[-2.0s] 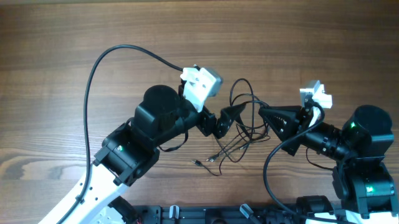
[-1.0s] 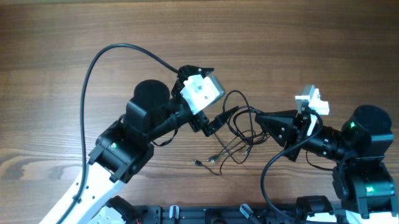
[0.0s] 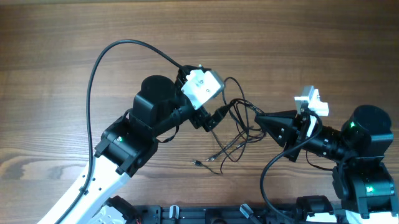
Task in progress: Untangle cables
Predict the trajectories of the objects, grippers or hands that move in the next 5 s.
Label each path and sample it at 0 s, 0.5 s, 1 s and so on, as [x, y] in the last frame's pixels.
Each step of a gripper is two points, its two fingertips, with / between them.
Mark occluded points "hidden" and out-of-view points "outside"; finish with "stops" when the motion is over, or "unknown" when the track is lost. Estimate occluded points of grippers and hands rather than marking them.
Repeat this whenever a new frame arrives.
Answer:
thin short black cable: [246, 133] [247, 135] [248, 135] [248, 133] [248, 133] [248, 134] [248, 134] [248, 136] [247, 137] [237, 129] [220, 114]
long black USB cable: [238, 121] [238, 124] [236, 124] [237, 124] [240, 128] [241, 131] [240, 131] [240, 133] [241, 135] [226, 123] [202, 102]
dark grey USB cable: [232, 134] [232, 137] [232, 134] [231, 133] [233, 137] [234, 139] [235, 140] [236, 142] [237, 144] [226, 133] [208, 114]
robot's left gripper: [211, 70]/[233, 101] [221, 70]/[245, 104] [248, 89]/[248, 89] [207, 73]/[219, 73] [176, 83]/[212, 86] [217, 93]/[240, 123] [210, 92]/[230, 122] [212, 88]/[232, 118] [228, 98]/[243, 131] [227, 73]/[244, 89] [166, 48]/[188, 41]
robot's right gripper: [256, 118]/[256, 117] [255, 120]/[255, 120] [255, 118]/[256, 118] [258, 114]/[258, 113] [259, 110]/[260, 110] [255, 118]/[255, 118] [255, 118]/[255, 118] [253, 122]/[254, 122] stops

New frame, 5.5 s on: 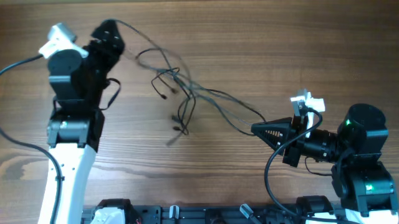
thin short black cable: [203, 100] [216, 113] [233, 110] [292, 87] [365, 84] [383, 115] [382, 135] [382, 138] stops
long black USB cable: [178, 81] [175, 100] [175, 112] [182, 111] [189, 109] [189, 109] [189, 109] [189, 109] [189, 109] [189, 109] [207, 105]
dark grey USB cable: [190, 95] [187, 109] [187, 118] [189, 118] [191, 118] [190, 118] [190, 118] [190, 118] [190, 118] [190, 118] [199, 114]
robot's left gripper: [98, 40]/[111, 22] [52, 50]/[52, 24] [106, 87]/[125, 70] [149, 97]/[175, 96] stops
robot's right gripper: [253, 128]/[253, 128] [253, 126]/[253, 126] [260, 107]/[261, 107] [325, 17]/[326, 17] outside outside outside outside [289, 61]/[321, 64] [206, 107]/[229, 101] [219, 109]/[219, 109]

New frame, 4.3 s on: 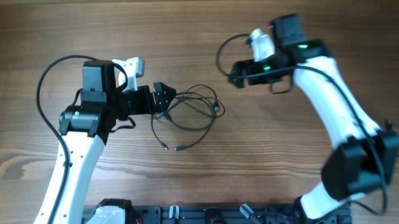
long black USB cable: [189, 109] [189, 109] [234, 98] [246, 102] [258, 105] [269, 109] [301, 98] [326, 99] [356, 124] [366, 119] [364, 94]
dark grey USB cable: [190, 118] [190, 118] [213, 108] [225, 112] [236, 115] [248, 118] [249, 118] [238, 115] [220, 110] [213, 108] [213, 108]
robot's left gripper: [150, 95]/[175, 92] [150, 95]/[175, 93] [150, 96]/[175, 93] [150, 96]/[175, 93] [150, 100]/[175, 94] [191, 104]/[214, 115] [238, 125]/[246, 144] [161, 108]/[162, 108] [147, 111]/[148, 110] [148, 110]/[150, 109] [149, 107]/[151, 106]
robot's right gripper: [227, 81]/[252, 77] [209, 113]/[210, 113] [276, 33]/[276, 33] outside outside outside outside outside outside outside outside

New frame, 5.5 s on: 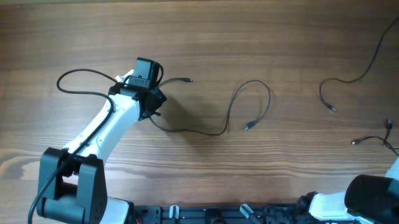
long black USB cable: [362, 68] [359, 74] [356, 78] [355, 79] stops
dark grey USB cable: [213, 108] [213, 108] [213, 108] [213, 108] [213, 108] [213, 108] [213, 108] [226, 100] [257, 81] [292, 34] [285, 34]
robot's left gripper: [151, 104]/[153, 102] [153, 104]/[155, 102] [161, 106]/[163, 104] [161, 106]/[163, 105] [154, 110]/[171, 99] [121, 112]/[145, 94] [108, 109]/[136, 98] stops
robot's right gripper: outside outside [388, 58]/[388, 58] [351, 82]/[385, 94] [264, 69]/[287, 71] [203, 101]/[229, 94] [196, 143]/[211, 123] [203, 126]/[203, 126] outside outside outside

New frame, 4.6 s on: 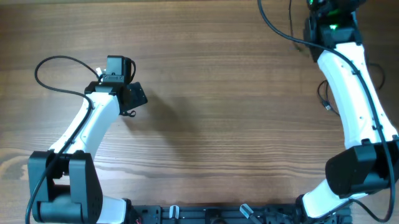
dark grey USB cable: [299, 25] [282, 36] [281, 56] [281, 67] stops
robot's left gripper: [108, 108]/[136, 97] [108, 108]/[136, 97] [108, 108]/[136, 98] [108, 108]/[136, 98] [108, 108]/[136, 97] [108, 108]/[136, 97] [108, 108]/[136, 97] [105, 94]/[134, 81] [111, 68]/[141, 60] [110, 95]/[139, 96] [111, 106]/[139, 107]
robot's right gripper: outside outside [277, 44]/[309, 43] [285, 70]/[320, 67] [278, 83]/[314, 85] [277, 73]/[313, 75] stops

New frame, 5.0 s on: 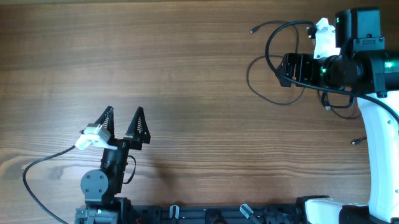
robot's left gripper: [111, 106]/[139, 107] [112, 120]/[139, 116] [111, 119]/[140, 117] stops
robot's right gripper: [277, 72]/[312, 75] [277, 72]/[312, 75] [277, 72]/[312, 75] [277, 72]/[312, 75] [277, 72]/[312, 75] [277, 72]/[312, 75] [277, 71]/[312, 74] [261, 60]/[290, 55] [264, 108]/[293, 91] [270, 120]/[299, 110] [278, 117]/[311, 112]

